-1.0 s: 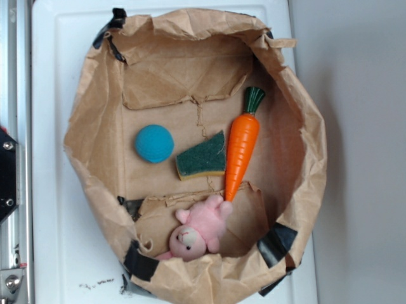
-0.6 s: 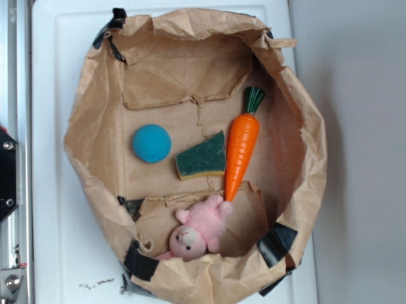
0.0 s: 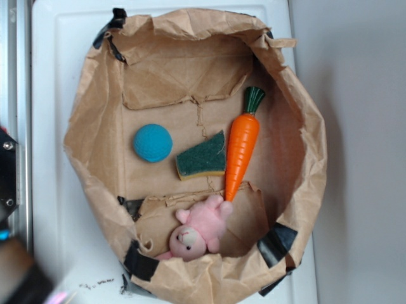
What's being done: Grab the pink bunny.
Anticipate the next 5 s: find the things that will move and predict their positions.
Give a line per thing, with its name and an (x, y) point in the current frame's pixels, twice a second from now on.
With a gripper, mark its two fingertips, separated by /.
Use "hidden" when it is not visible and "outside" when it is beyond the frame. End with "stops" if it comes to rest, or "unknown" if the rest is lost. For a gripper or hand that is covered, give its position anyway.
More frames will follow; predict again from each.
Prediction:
pink plush bunny: (199, 229) (199, 229) (199, 229) (199, 229) (199, 229) (199, 229) (199, 229) (203, 229) (208, 228) hidden (206, 191)
robot's right gripper: outside (54, 175)/(114, 257) (104, 188)/(164, 254) (141, 177)/(195, 226) (134, 201)/(188, 241) (136, 212)/(191, 250) (151, 218)/(207, 252) (175, 226)/(228, 256) (193, 232)/(242, 258) (193, 234)/(229, 251) (185, 186)/(229, 198)

